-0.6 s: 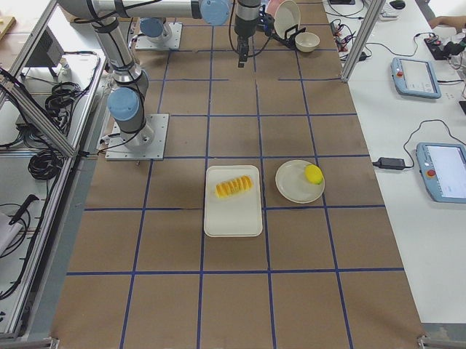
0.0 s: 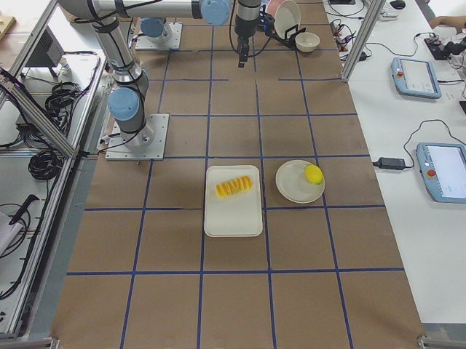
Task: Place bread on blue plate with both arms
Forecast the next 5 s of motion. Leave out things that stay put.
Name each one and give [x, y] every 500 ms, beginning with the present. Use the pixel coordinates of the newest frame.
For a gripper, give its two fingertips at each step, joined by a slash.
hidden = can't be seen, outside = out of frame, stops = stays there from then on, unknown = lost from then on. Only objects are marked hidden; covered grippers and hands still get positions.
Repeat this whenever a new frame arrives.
yellow ridged bread: [234, 186] [234, 186] [234, 186] [234, 186] [234, 186] [234, 186] [234, 186] [234, 185] [240, 164] [247, 138] [246, 109]
blue plate: [259, 12] [259, 12] [259, 12] [259, 12] [259, 12] [259, 12] [259, 7] [258, 2] [257, 2] [255, 2] [257, 15]
gripper: [241, 68]/[242, 62] [242, 101]/[244, 95] [243, 134]/[246, 129] [241, 158]/[242, 152] [237, 177]/[237, 171] [234, 194]/[233, 187] [234, 194]/[233, 186] [234, 192]/[233, 185] [241, 170]/[239, 163] [248, 144]/[247, 137] [247, 113]/[245, 107]

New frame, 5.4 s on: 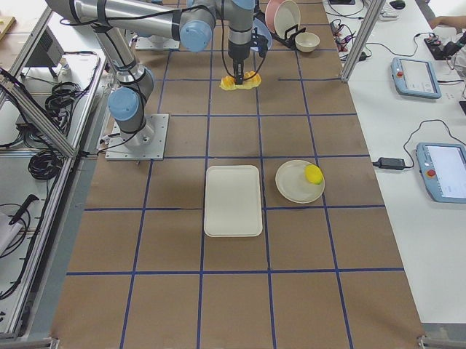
yellow ridged bread: [240, 81] [238, 74] [238, 69] [242, 69] [246, 70] [248, 71] [247, 73] stops
blue plate: [259, 34] [252, 55] [246, 71] [244, 72] stops
gripper: [240, 84]/[239, 79] [236, 77]/[236, 72] [235, 72]/[235, 67] [239, 72]/[239, 68] [244, 73]/[244, 68] [247, 72]/[246, 68] [248, 72]/[247, 67] [249, 71]/[248, 66] [254, 71]/[253, 66] [264, 73]/[262, 67] [253, 71]/[253, 65]

